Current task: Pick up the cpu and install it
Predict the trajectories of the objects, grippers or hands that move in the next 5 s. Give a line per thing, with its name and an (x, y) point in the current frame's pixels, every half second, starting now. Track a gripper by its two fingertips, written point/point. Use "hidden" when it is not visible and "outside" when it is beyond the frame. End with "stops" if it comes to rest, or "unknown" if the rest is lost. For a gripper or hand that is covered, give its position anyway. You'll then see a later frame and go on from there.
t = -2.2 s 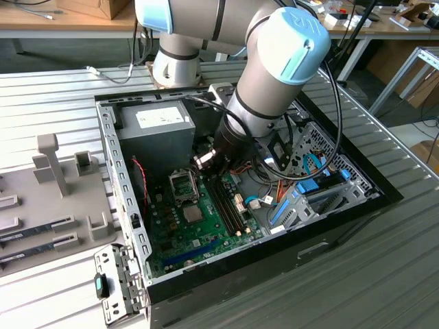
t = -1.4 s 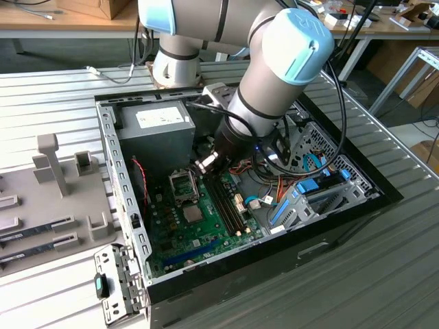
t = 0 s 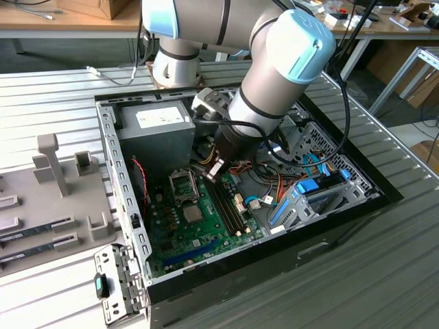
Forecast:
gripper: (209, 182)/(209, 182) (208, 182)/(208, 183) (206, 174)/(206, 174) (206, 163)/(206, 163) (207, 163)/(207, 163) (209, 163)/(209, 163) (207, 164)/(206, 164) (203, 167)/(203, 168) (203, 169)/(202, 169) (201, 170)/(201, 171) (199, 171)/(199, 172)

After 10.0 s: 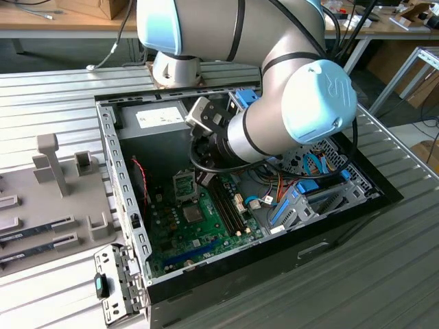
gripper: (197, 166)/(197, 166) (197, 166)/(197, 167) (197, 168)/(197, 168) (197, 171)/(197, 171) (197, 170)/(197, 171) (198, 168)/(198, 168) (198, 168)/(198, 169) (198, 170)/(198, 170) (200, 173)/(199, 174) stops

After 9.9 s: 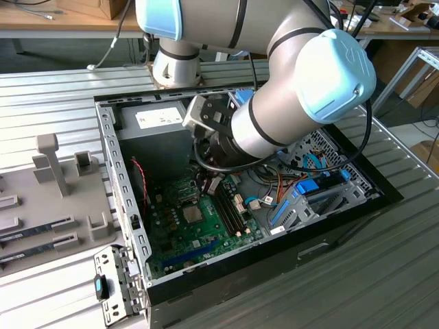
metal CPU socket load plate: (187, 194) (188, 195) (188, 198) (189, 201) (190, 205) (191, 209) (191, 213) stops
gripper: (195, 176)/(195, 176) (196, 177)/(196, 178) (196, 179)/(196, 179) (196, 179)/(196, 179) (197, 179)/(197, 180) (206, 178)/(206, 178) (208, 172)/(208, 172) (203, 162)/(202, 163) (198, 163)/(198, 163) (194, 163)/(194, 163) (192, 165)/(192, 165)

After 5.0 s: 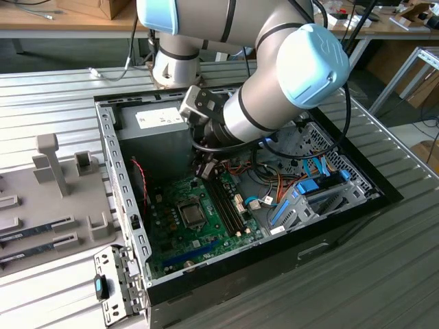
gripper: (192, 165)/(192, 165) (192, 165)/(192, 165) (191, 164)/(191, 164) (191, 164)/(191, 165) (191, 164)/(191, 165) (191, 163)/(191, 163) (190, 165)/(190, 165) (189, 167)/(189, 167) (190, 165)/(190, 165) (191, 169)/(191, 169) (194, 177)/(194, 177)

